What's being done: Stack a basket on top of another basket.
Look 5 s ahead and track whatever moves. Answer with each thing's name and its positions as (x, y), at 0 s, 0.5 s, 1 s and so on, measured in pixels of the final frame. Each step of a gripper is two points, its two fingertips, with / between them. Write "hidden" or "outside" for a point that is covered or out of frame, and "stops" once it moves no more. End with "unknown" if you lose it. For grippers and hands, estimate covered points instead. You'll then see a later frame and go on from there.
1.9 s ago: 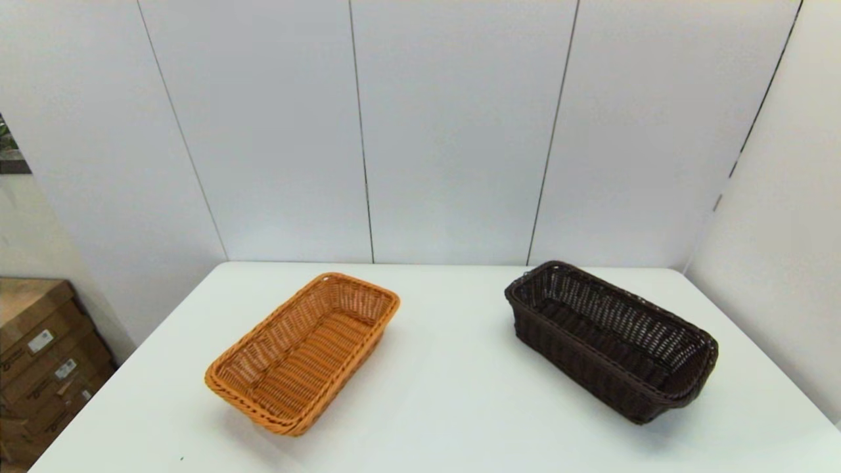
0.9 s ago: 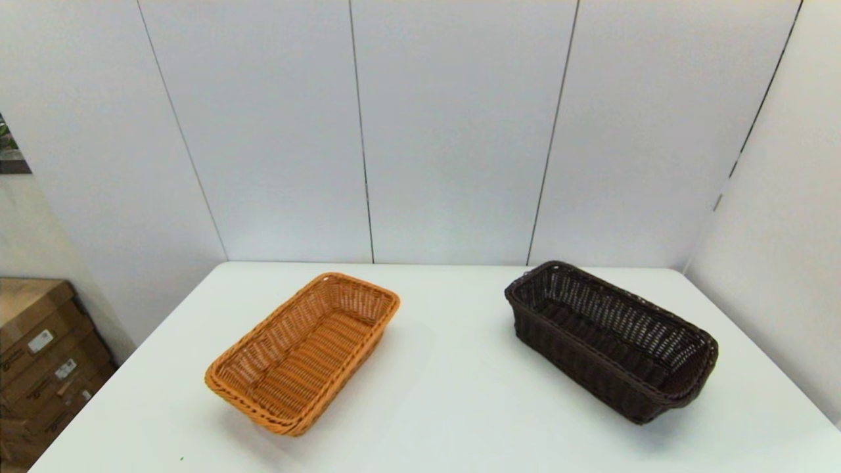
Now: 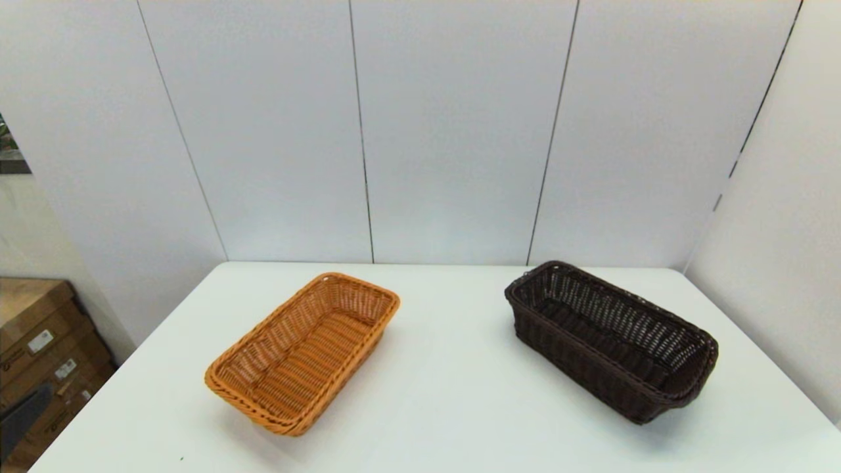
robot's left gripper: outside/(53, 386) (2, 424)/(93, 383) (54, 448)/(125, 374) (125, 443)/(189, 365) (149, 452)/(220, 379) (177, 450)/(246, 384) (199, 423)/(263, 364) (208, 427)/(270, 370) (208, 441)/(270, 384) (222, 437)/(280, 382) (229, 434)/(285, 379)

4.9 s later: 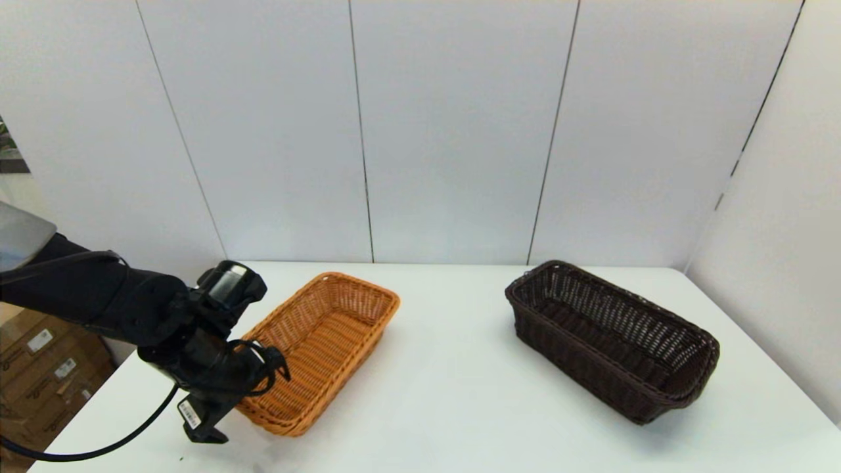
orange wicker basket: (305, 352) (305, 352) (305, 352) (316, 350) (328, 348) (353, 324) (373, 348) (386, 381) (386, 397) (383, 403) (387, 392)
robot's left gripper: (228, 436)/(284, 381) (234, 429)/(287, 373) (245, 418)/(283, 377) (263, 401)/(269, 395) (265, 397)/(271, 390) (279, 367)/(285, 360) (284, 384)/(290, 378) (287, 407)/(294, 402) (269, 406)/(276, 403) (279, 390)/(286, 387) (290, 385)/(296, 382)

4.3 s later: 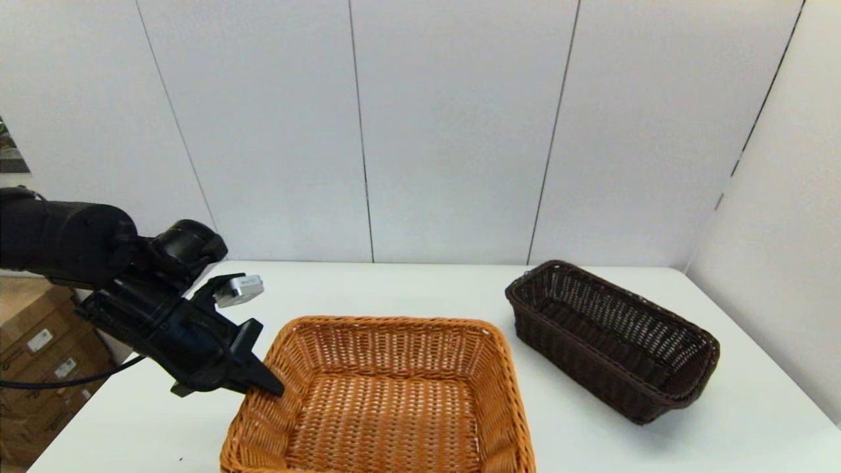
orange wicker basket: (381, 406) (386, 396) (390, 385) (393, 379) (395, 380) (397, 380) (397, 377) (396, 377) (396, 377) (396, 384) (397, 392)
robot's left gripper: (275, 396)/(281, 393) (287, 387)/(293, 384) (297, 378)/(303, 375) (305, 370)/(311, 367) (309, 370)/(315, 367) (310, 371)/(316, 368) (310, 369)/(315, 366) (309, 369)/(315, 366) (308, 372)/(313, 369) (307, 378)/(313, 375) (308, 379)/(314, 376)

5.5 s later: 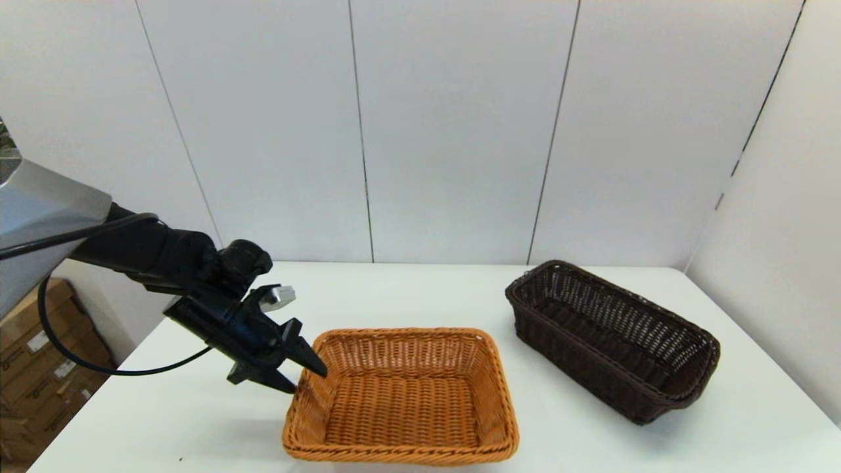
robot's left gripper: (296, 390)/(325, 376) (287, 383)/(328, 363) (250, 345)/(297, 340) (169, 341)/(218, 359) (19, 437)/outside outside outside outside outside stops

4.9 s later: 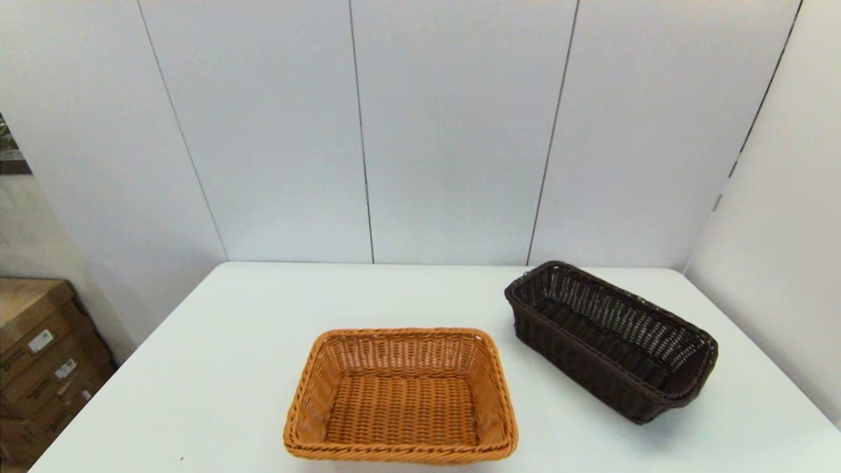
robot's right gripper: outside outside outside outside outside outside (834, 345)/outside (786, 343)/outside (758, 396)/outside (699, 379)/(801, 417) (688, 364)/(782, 402)

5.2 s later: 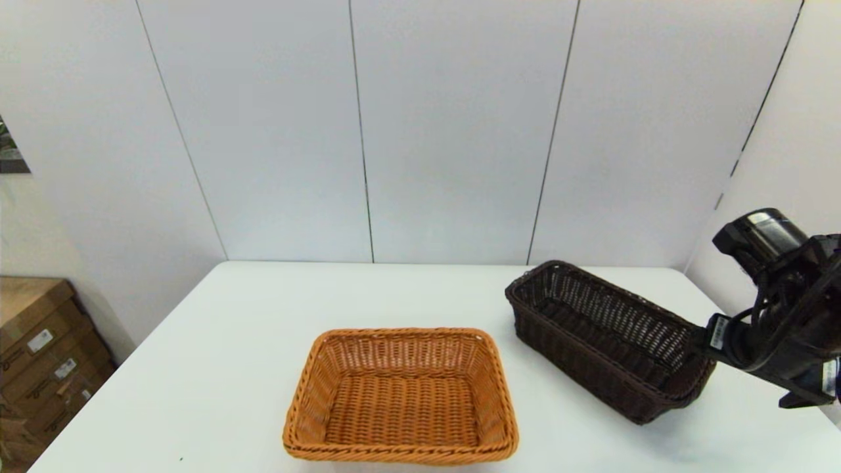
dark brown wicker basket: (611, 342) (611, 342) (611, 342) (611, 342) (611, 342) (611, 341) (603, 336) (595, 329) (597, 323) (584, 308) (572, 292)
robot's right gripper: (688, 362)/(780, 402) (674, 361)/(756, 405) (654, 357)/(728, 402) (644, 363)/(714, 408) (644, 371)/(713, 415) (660, 378)/(693, 400) (672, 385)/(681, 391) (661, 373)/(669, 380) (658, 355)/(665, 363) (661, 335)/(666, 343) (666, 324)/(672, 332)

